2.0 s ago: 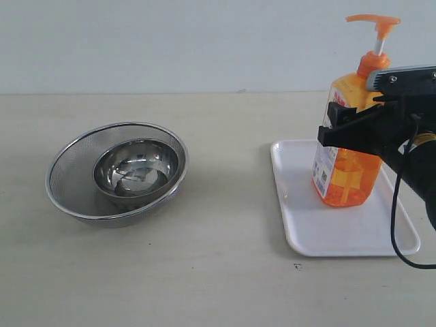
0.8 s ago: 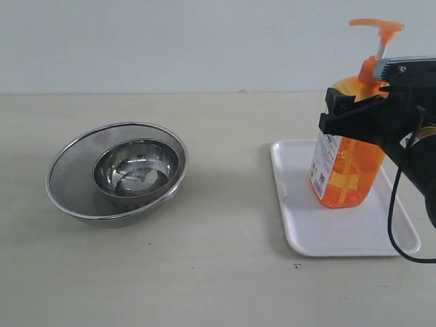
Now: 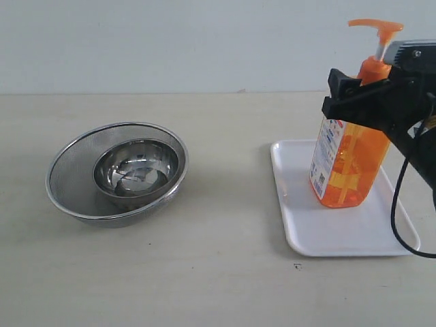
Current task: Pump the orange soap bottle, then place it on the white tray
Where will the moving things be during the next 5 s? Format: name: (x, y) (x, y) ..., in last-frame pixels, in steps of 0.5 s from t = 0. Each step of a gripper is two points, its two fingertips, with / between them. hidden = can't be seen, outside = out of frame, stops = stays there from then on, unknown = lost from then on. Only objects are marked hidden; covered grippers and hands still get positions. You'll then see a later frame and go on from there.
robot's right gripper: (331, 74)/(384, 71) (330, 55)/(385, 51) (326, 46)/(380, 41) (354, 1)/outside outside outside outside outside outside stops

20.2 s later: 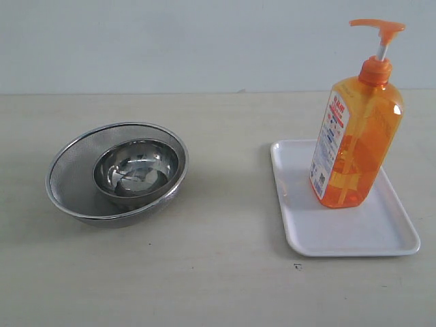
robot's right gripper: outside outside outside outside outside (429, 176)/(429, 176) (414, 183)/(414, 183) outside outside outside outside

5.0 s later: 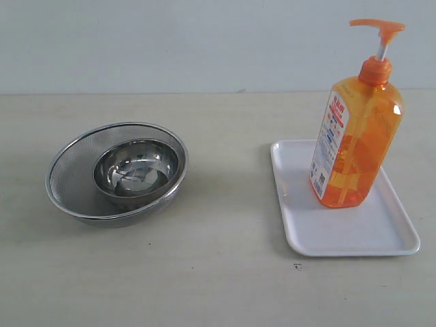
robot's right gripper: outside outside (414, 130)/(414, 130) (409, 116)/(409, 116) (399, 121)/(399, 121) (417, 108)/(417, 108) outside outside outside (351, 6)/(351, 6) (351, 7)/(351, 7)

